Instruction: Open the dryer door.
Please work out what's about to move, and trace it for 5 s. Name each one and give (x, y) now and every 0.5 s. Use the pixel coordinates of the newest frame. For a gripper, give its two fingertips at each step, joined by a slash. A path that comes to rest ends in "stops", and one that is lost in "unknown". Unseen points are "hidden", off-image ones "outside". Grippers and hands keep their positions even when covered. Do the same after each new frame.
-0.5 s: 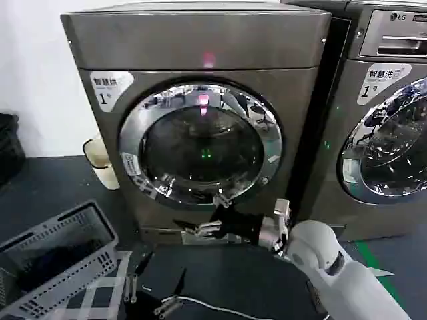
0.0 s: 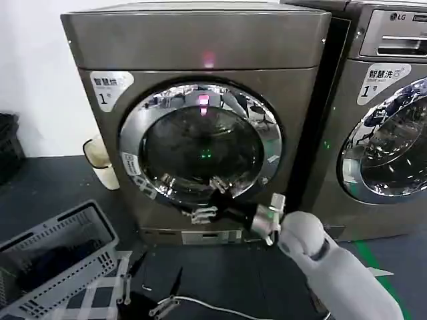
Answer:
round chrome-rimmed dryer door: (201, 145) (201, 145) (201, 145) (201, 145) (201, 145) (200, 145) (199, 145) (196, 146) (189, 151) (195, 167) (202, 184)
left gripper: (147, 251)/(182, 267) (127, 247)/(166, 260) (108, 244)/(150, 253) (94, 248)/(141, 252) (89, 249)/(136, 253) (88, 251)/(134, 253) (85, 254)/(133, 255) (80, 255)/(128, 258) (68, 255)/(118, 260) (58, 242)/(104, 246) (47, 228)/(90, 233)
right gripper: (170, 203)/(189, 179) (163, 198)/(181, 175) (155, 193)/(172, 172) (144, 186)/(162, 167) (135, 180)/(154, 163) (127, 178)/(146, 160) (120, 182)/(139, 162) (114, 192)/(132, 167) (109, 209)/(125, 177) (130, 242)/(138, 202) (152, 276)/(151, 228)

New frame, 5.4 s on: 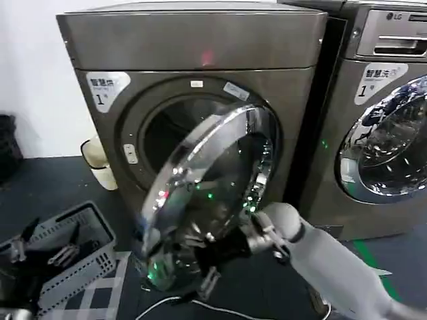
round chrome-rimmed dryer door: (207, 197) (212, 200) (230, 206) (267, 213) (304, 220) (345, 207) (363, 184) (363, 176) stops
left gripper: (39, 217)/(79, 222) (97, 202)/(131, 213) (149, 193)/(178, 210) (191, 192)/(219, 214) (233, 192)/(260, 218) (289, 191)/(315, 220) (325, 190)/(349, 219) (302, 192)/(326, 225) (232, 199)/(256, 234) (143, 217)/(165, 238) (82, 226)/(97, 242)
right gripper: (169, 303)/(161, 248) (240, 270)/(245, 226) (283, 250)/(296, 213) outside outside outside outside outside outside outside outside

